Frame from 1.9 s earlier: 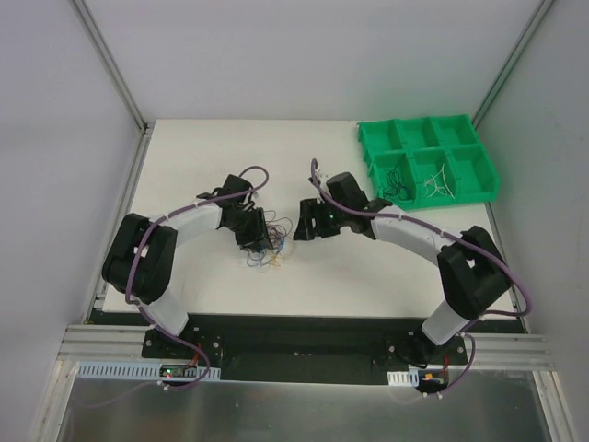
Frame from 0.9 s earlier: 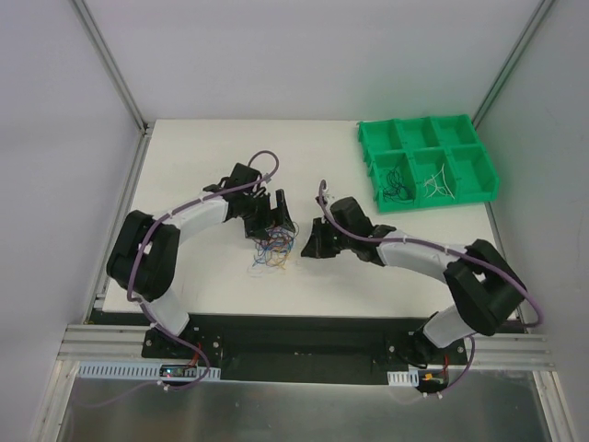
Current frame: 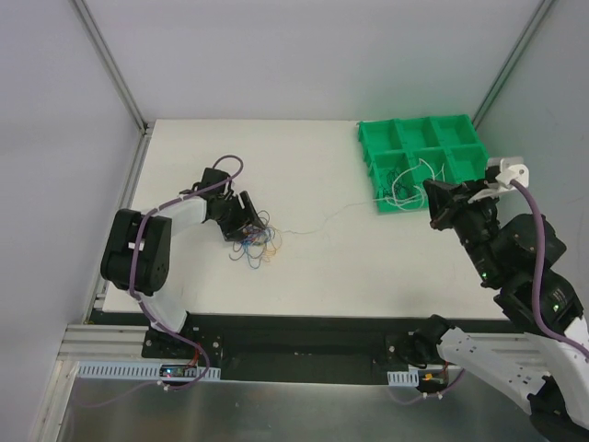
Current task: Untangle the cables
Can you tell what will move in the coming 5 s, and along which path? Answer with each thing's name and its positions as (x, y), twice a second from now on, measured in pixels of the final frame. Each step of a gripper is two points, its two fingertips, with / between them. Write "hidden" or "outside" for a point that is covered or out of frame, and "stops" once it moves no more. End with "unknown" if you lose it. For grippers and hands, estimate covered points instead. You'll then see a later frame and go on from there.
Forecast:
tangled bundle of coloured cables: (255, 241) (256, 241) (256, 241) (245, 239) stops
white cable: (383, 198) (396, 194) (421, 188) (478, 190) (375, 212) (364, 253) (361, 267) (357, 278) (357, 281) (360, 258) (394, 205)
robot's left gripper: (248, 238)/(264, 228) (236, 232)/(260, 221) (255, 233)/(278, 228) (238, 231)/(260, 226) (236, 204)/(264, 198) (256, 194)/(280, 191) (260, 204)/(282, 201) stops
robot's right gripper: (424, 179)/(424, 179) (442, 180)/(442, 180) (448, 167)/(448, 167) (501, 165)/(501, 165) (389, 196)/(389, 196) (389, 221)/(389, 221) (365, 267)/(384, 267) (351, 272)/(378, 269) (355, 282)/(367, 280) (373, 248)/(373, 248) (440, 153)/(440, 153)

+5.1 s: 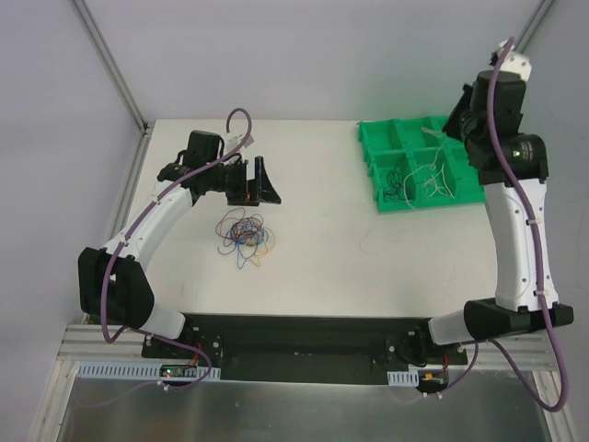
white cable: (410, 184) (452, 146) (455, 124) (453, 115) (474, 122) (458, 154) (442, 179) (435, 170) (433, 173) (430, 177) (429, 178)
robot's right gripper: (456, 118)/(456, 118) (510, 31)/(510, 31) outside (512, 19)/(512, 19) outside (501, 47)/(501, 47) (464, 123)/(464, 123) (434, 143)/(434, 143) (430, 162)/(430, 162) (421, 167)/(427, 171) (425, 149)/(448, 160)

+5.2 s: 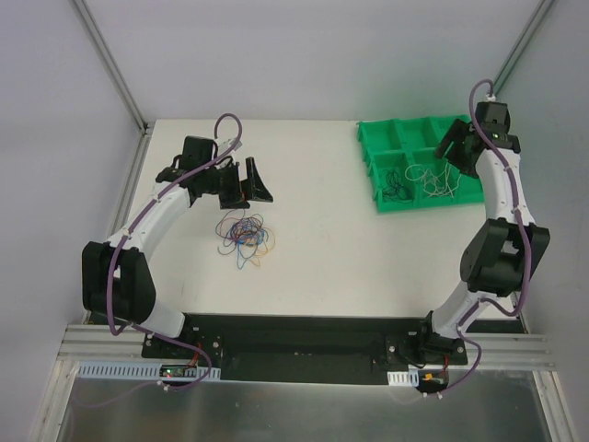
tangled bundle of coloured cables: (244, 236) (244, 236) (244, 236) (254, 242) (262, 247) (262, 247) (260, 246) (260, 244) (258, 243) stops
yellow-orange cable: (260, 245) (260, 245) (260, 245) (272, 251) (280, 258) (279, 259) (292, 247) (335, 214) (354, 216) (381, 213) (448, 173)
blue cable: (246, 248) (246, 248) (246, 248) (260, 255) (269, 259) stops
robot's left gripper: (250, 204)/(272, 198) (241, 221)/(265, 212) (221, 230)/(246, 215) (257, 247)/(267, 243) (259, 247)/(281, 241) (255, 243)/(275, 237) (253, 245)/(269, 239) (247, 243)/(263, 237) (240, 233)/(265, 225) (261, 187)/(285, 183) (270, 197)/(293, 195)
robot's right gripper: (438, 158)/(460, 170) (428, 174)/(428, 174) (425, 168)/(450, 178) (352, 175)/(378, 177) (307, 253)/(326, 250) (287, 249)/(300, 246) (305, 244)/(305, 244) (359, 198)/(359, 198) (375, 194)/(375, 194) (407, 187)/(407, 187) (515, 106)/(515, 106)

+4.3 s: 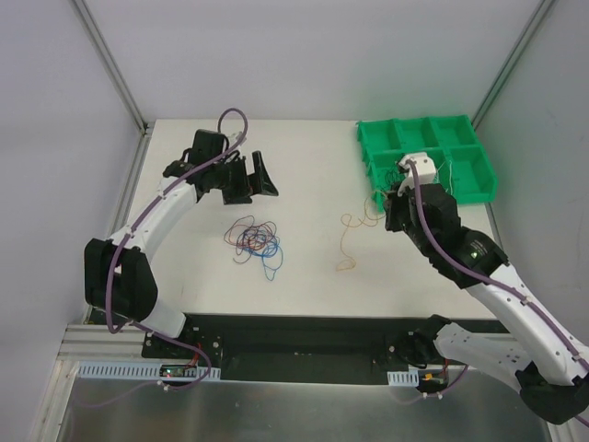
yellow-orange cable: (359, 227) (425, 187) (483, 153) (484, 165) (480, 151) (474, 152) (471, 160) (468, 168) stops
blue cable: (268, 255) (268, 255) (268, 255) (268, 255) (268, 255) (268, 255) (268, 255) (268, 255) (268, 255) (268, 255) (290, 244)
robot's left gripper: (253, 200)/(278, 193) (268, 193)/(292, 191) (273, 202)/(295, 199) (273, 203)/(294, 199) (270, 203)/(292, 198) (270, 203)/(291, 197) (267, 202)/(288, 196) (265, 201)/(287, 195) (228, 204)/(253, 194) (244, 246)/(267, 238) (240, 242)/(260, 233)
robot's right gripper: (386, 202)/(386, 202) (473, 132)/(473, 132) (531, 89)/(531, 89) (524, 108)/(524, 108) (543, 77)/(543, 77) (501, 134)/(501, 134) (478, 166)/(478, 166) (467, 156)/(491, 167) (361, 189)/(385, 192) (282, 253)/(294, 249) (288, 250)/(292, 249)

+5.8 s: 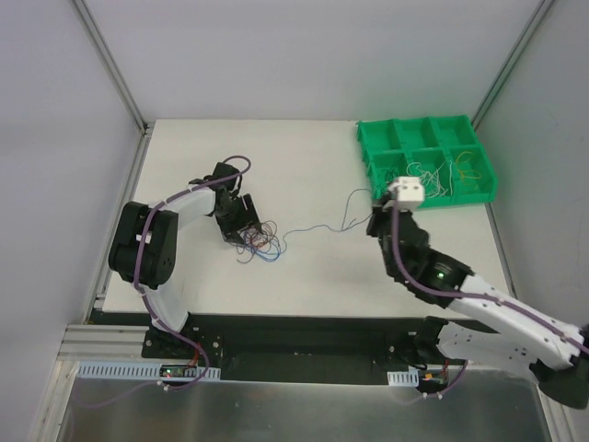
blue cable: (326, 225) (381, 218) (428, 221) (394, 229) (360, 240) (358, 252) (358, 256) (361, 215) (371, 149) (375, 146) (379, 143)
robot's left gripper: (242, 241)/(260, 233) (241, 242)/(258, 233) (241, 241)/(258, 232) (238, 214)/(263, 203) (262, 192)/(284, 188) (264, 201)/(285, 198) stops
robot's right gripper: (374, 201)/(374, 201) (434, 173)/(434, 173) (502, 159)/(502, 159) (421, 184)/(421, 184) (369, 216)/(369, 216) (370, 238)/(378, 239) (361, 255)/(381, 259) (373, 239)/(373, 239) (402, 128)/(402, 128) (398, 121)/(398, 121) (391, 130)/(401, 133)

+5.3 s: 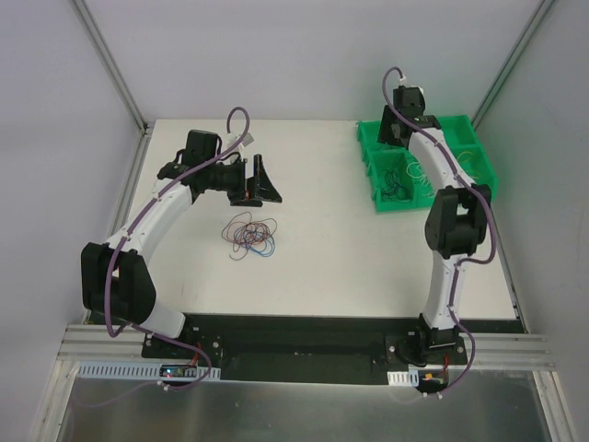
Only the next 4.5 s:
tangled bundle of coloured cables: (250, 236) (250, 236) (251, 238) (253, 242) (255, 246) (273, 252) (277, 250) (274, 245) (267, 244) (273, 242)
robot's left gripper: (263, 202)/(282, 198) (243, 217)/(262, 207) (227, 255)/(244, 242) (223, 252)/(241, 240) (234, 247)/(255, 231) (266, 249)/(286, 243) (269, 249)/(271, 249) (269, 231)/(271, 230) (273, 221)/(274, 221) (275, 214)/(277, 214)
robot's right gripper: (385, 140)/(401, 142) (292, 222)/(307, 220) (267, 238)/(279, 233) (268, 247)/(278, 243) (286, 252)/(286, 252) (300, 247)/(300, 247) (310, 229)/(318, 226) (294, 257)/(308, 249) (287, 263)/(302, 254) (282, 263)/(296, 251)

